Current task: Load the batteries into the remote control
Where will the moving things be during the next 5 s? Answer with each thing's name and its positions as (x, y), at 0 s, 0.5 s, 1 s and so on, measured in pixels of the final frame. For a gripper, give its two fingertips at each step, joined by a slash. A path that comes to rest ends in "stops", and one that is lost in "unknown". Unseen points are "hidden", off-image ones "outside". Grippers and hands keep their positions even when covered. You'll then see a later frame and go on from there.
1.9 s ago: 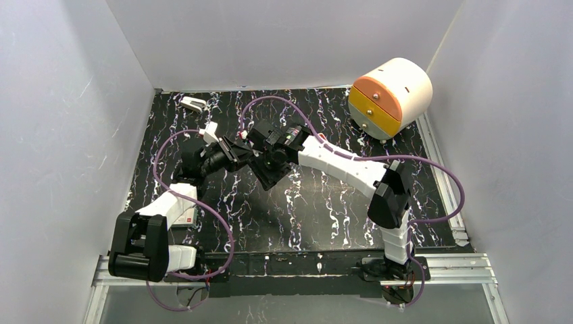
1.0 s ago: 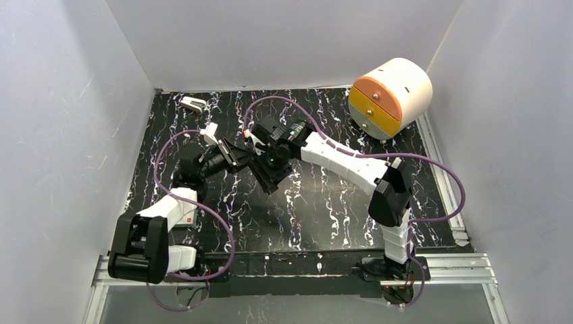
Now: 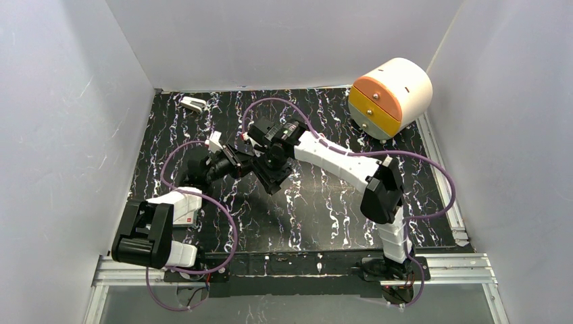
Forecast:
black remote control: (258, 175) (259, 176) (259, 175) (259, 178) (257, 185) (253, 188) (245, 187) (237, 186) stops
black battery cover: hidden hidden (296, 203) (307, 202) (307, 202) (305, 203) (299, 204) (292, 206) (293, 211) (295, 218) (294, 219)
left gripper: (254, 162)/(249, 168) (254, 165)/(249, 171) (255, 165)/(250, 171) (256, 168)/(250, 174) (255, 176)/(248, 182) (251, 177)/(244, 184) (242, 176)/(236, 182) (234, 175)/(227, 181) stops
right gripper: (269, 193)/(278, 187) (269, 194)/(280, 188) (268, 191)/(282, 185) (281, 189)/(295, 183) (315, 188)/(327, 185) (310, 197)/(322, 194) (297, 195)/(310, 191) (284, 193)/(297, 188) (285, 202)/(300, 201) (289, 213)/(304, 217) (287, 212)/(301, 217)

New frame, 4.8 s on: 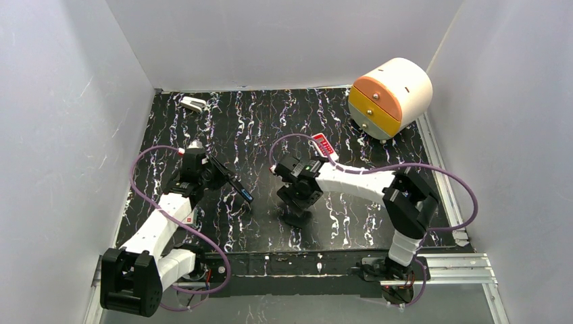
black remote control: (238, 186) (236, 187) (234, 189) (243, 185) (256, 181) (261, 181) stops
left gripper: (235, 175)/(228, 181) (232, 177)/(226, 182) (230, 178)/(223, 183) (239, 174)/(232, 180) (255, 168)/(247, 174) (260, 167)/(252, 173) (260, 167)/(252, 173) (262, 168)/(254, 174) stops
right gripper: (288, 210)/(303, 215) (286, 215)/(300, 219) (284, 220)/(298, 224) (280, 210)/(292, 214) (273, 194)/(283, 198) (270, 192)/(279, 194) (270, 196)/(279, 194) stops

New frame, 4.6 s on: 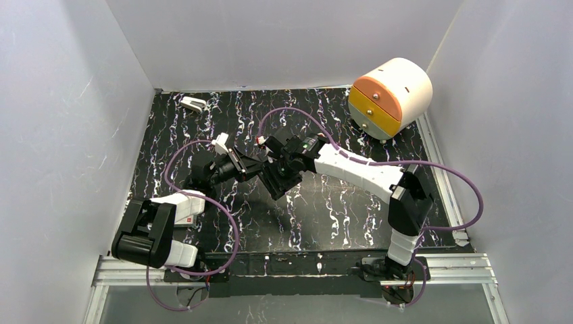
black remote control: (265, 181) (265, 180) (265, 180) (269, 180) (265, 185) (261, 190) (258, 189) (257, 190) (255, 190) (259, 182) (270, 160)
black battery cover: hidden hidden hidden (312, 217) (331, 229) (331, 229) (328, 226) (325, 223) (322, 220) (311, 201) (289, 159)
left gripper: (264, 165)/(257, 172) (264, 165)/(257, 172) (263, 165)/(256, 172) (266, 165)/(259, 172) (262, 171)/(254, 177) (259, 176)/(251, 182) (256, 176)/(248, 182) (254, 176)/(246, 183) (252, 177)/(245, 183) (255, 168)/(248, 174) (266, 144)/(258, 151)
right gripper: (273, 198)/(282, 193) (271, 197)/(282, 194) (270, 197)/(281, 195) (270, 165)/(279, 183) (296, 164)/(300, 186) (322, 207)/(335, 208) (321, 210)/(334, 211) (318, 212)/(331, 214) (315, 214)/(328, 217) (307, 198)/(317, 201) (290, 153)/(294, 158)

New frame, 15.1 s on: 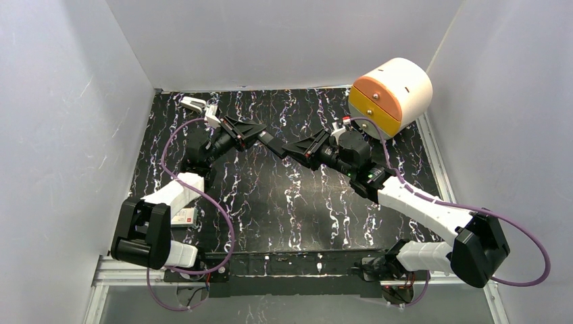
black remote control: (272, 144) (270, 143) (269, 143) (271, 144) (271, 147) (270, 152) (267, 174) (268, 186) (263, 191) stops
black battery cover: (278, 149) (277, 149) (276, 149) (277, 149) (289, 159) (320, 185) (329, 190) (329, 190) (323, 194) (316, 183) (310, 148)
left gripper: (266, 128)/(259, 136) (264, 127)/(257, 135) (263, 128)/(256, 136) (264, 131)/(256, 139) (264, 135)/(257, 143) (263, 141)/(256, 149) (261, 163)/(254, 171) (264, 174)/(257, 183) (260, 179)/(251, 192) (260, 171)/(248, 188) (269, 147)/(255, 165)
right gripper: (283, 145)/(286, 151) (281, 145)/(283, 151) (281, 145)/(284, 152) (283, 147)/(287, 154) (286, 149)/(291, 158) (289, 152)/(299, 163) (308, 169)/(321, 176) (316, 187)/(327, 193) (314, 193)/(325, 198) (310, 180)/(319, 186) (305, 146)/(310, 151)

